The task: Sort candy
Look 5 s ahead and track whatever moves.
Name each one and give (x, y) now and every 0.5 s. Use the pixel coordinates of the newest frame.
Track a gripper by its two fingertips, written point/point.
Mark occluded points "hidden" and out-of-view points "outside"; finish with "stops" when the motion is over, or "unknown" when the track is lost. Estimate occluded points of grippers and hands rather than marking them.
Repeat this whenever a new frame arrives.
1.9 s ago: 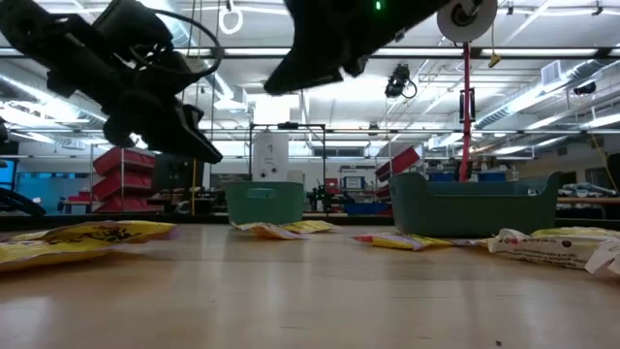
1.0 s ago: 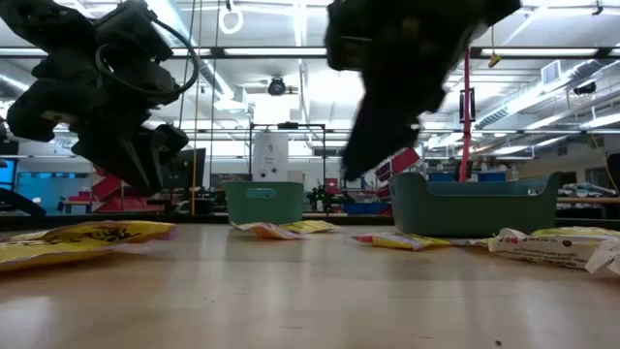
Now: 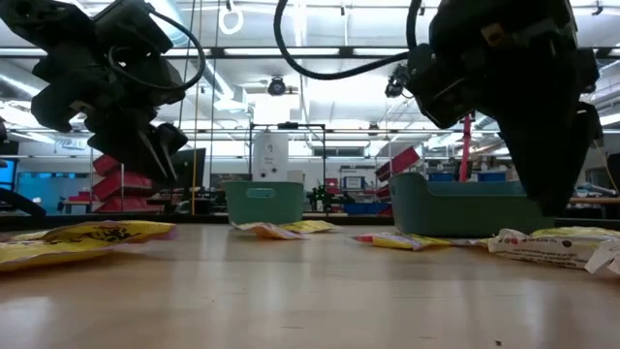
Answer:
white candy packet: (550, 249) (555, 247) (556, 234) (555, 218) (493, 168) (420, 117) (473, 155) hidden hidden hidden hidden
robot's left gripper: (171, 183)/(162, 180) (172, 183)/(163, 181) (173, 184)/(164, 182) (174, 184)/(165, 182) (180, 178)/(172, 176) (190, 172)/(183, 169) (188, 174)/(181, 171) (185, 173)/(179, 170) (186, 173)/(179, 170) (76, 156)/(62, 142) outside
robot's right gripper: (539, 196)/(552, 208) (524, 235)/(535, 242) (530, 255)/(538, 257) (544, 253)/(544, 253) (465, 152)/(465, 152) (404, 118)/(404, 118) (468, 161)/(468, 161) (497, 194)/(497, 194) (495, 198)/(500, 196) (441, 129)/(446, 129) (397, 83)/(401, 86)

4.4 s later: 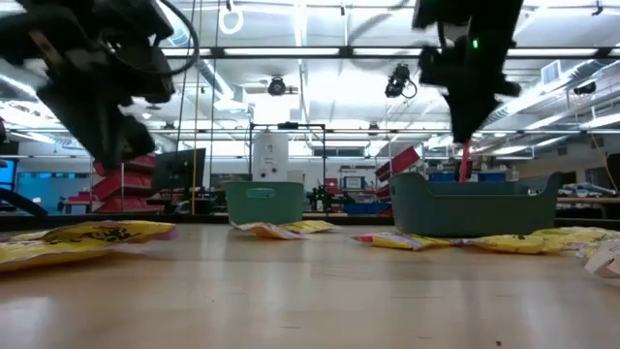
robot's left gripper: (109, 166)/(98, 155) outside outside outside outside outside outside outside outside outside outside
robot's right gripper: (457, 145)/(462, 144) (400, 88)/(405, 91) (397, 78)/(401, 82) (397, 77)/(401, 81) (395, 76)/(399, 80) (394, 74)/(398, 78) stops

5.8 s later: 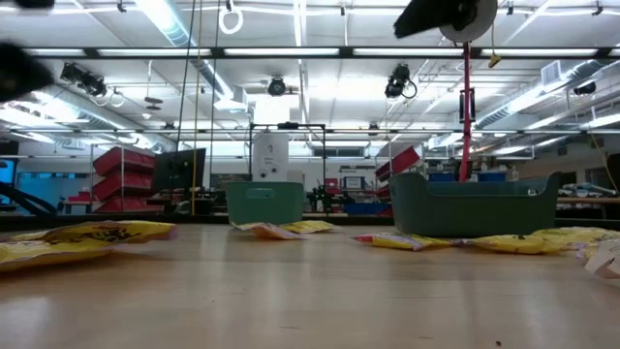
white candy packet: hidden (215, 3) (328, 15) (386, 70) (413, 111) (413, 136) (407, 153) (410, 153) (412, 153) (430, 175) hidden
robot's left gripper: outside outside (323, 15)/(323, 15) (387, 67)/(387, 67) (414, 111)/(414, 111) (408, 132)/(408, 132) (403, 149)/(403, 149) (405, 148)/(406, 148) stops
robot's right gripper: (395, 32)/(396, 36) outside (457, 4)/(457, 9) outside outside/(470, 2) (471, 12)/(471, 17) stops

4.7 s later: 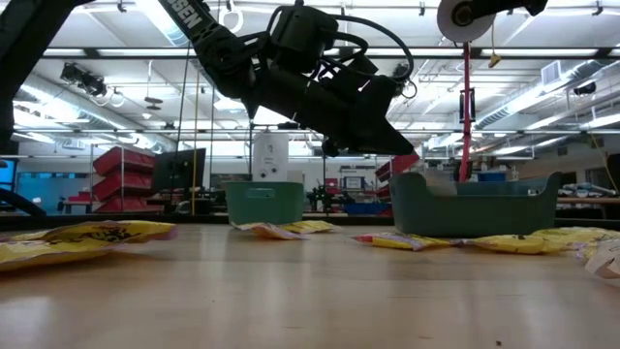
white candy packet: (609, 259) (609, 259) (609, 259) (609, 259) (609, 259) (609, 259) (609, 259) (609, 259) (606, 257) (601, 255) (564, 194)
robot's left gripper: (405, 149)/(409, 148) (407, 145)/(412, 143) (411, 77)/(415, 74) (359, 36)/(361, 32) (306, 25)/(307, 21) (281, 48)/(283, 46) (273, 55)/(275, 55) (259, 54)/(263, 56) stops
robot's right gripper: (469, 9)/(470, 15) (469, 9)/(470, 14) (466, 17)/(465, 22) (466, 35)/(462, 42) (484, 56)/(474, 67) (577, 119)/(544, 134) outside/(577, 187) outside/(588, 231) outside/(598, 271) (599, 267)/(592, 266) (556, 218)/(554, 218)

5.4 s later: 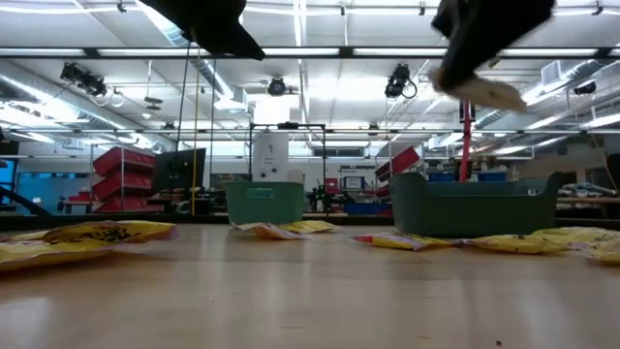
white candy packet: (480, 92) (458, 97) (453, 145) (460, 181) (465, 194) hidden hidden hidden hidden hidden hidden
robot's left gripper: (259, 55)/(262, 57) (265, 50)/(268, 51) (266, 49)/(269, 50) (266, 48)/(269, 49) (266, 49)/(269, 50) (266, 49)/(269, 50) (268, 53)/(271, 54) (267, 57)/(270, 57) (262, 65)/(265, 65) (262, 77)/(261, 76) (205, 117)/(200, 115)
robot's right gripper: (443, 92)/(442, 92) (437, 96)/(437, 96) (422, 147)/(422, 147) (442, 183)/(442, 183) (448, 197)/(448, 196) (446, 197)/(446, 196) (437, 191)/(437, 188) (421, 171)/(422, 168) (428, 147)/(430, 147) (400, 73)/(398, 81) (382, 106)/(371, 122)

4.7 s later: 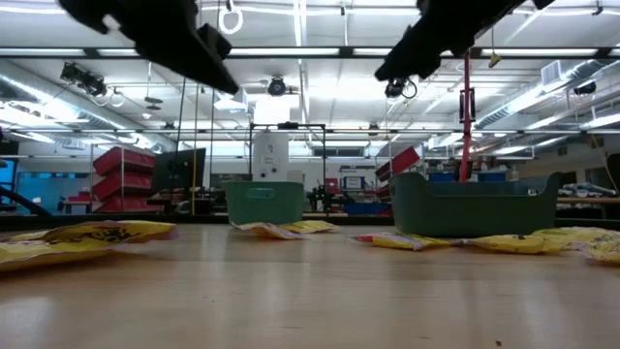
white candy packet: hidden hidden hidden hidden hidden hidden (617, 263) (552, 157) (418, 51) (418, 88) (443, 126)
robot's left gripper: (236, 91)/(231, 88) (201, 124)/(197, 123) (215, 115)/(211, 113) (203, 118)/(198, 116) (194, 121)/(189, 120) (194, 121)/(189, 120) (197, 123)/(192, 122) (176, 124)/(171, 123) (161, 97)/(155, 95) (156, 99)/(151, 98) (178, 95)/(174, 96)
robot's right gripper: (386, 65)/(379, 76) (436, 119)/(419, 138) (557, 131)/(522, 149) outside outside outside outside (513, 159)/(504, 162) (396, 49)/(397, 50) (400, 81)/(401, 82) (430, 131)/(432, 132)

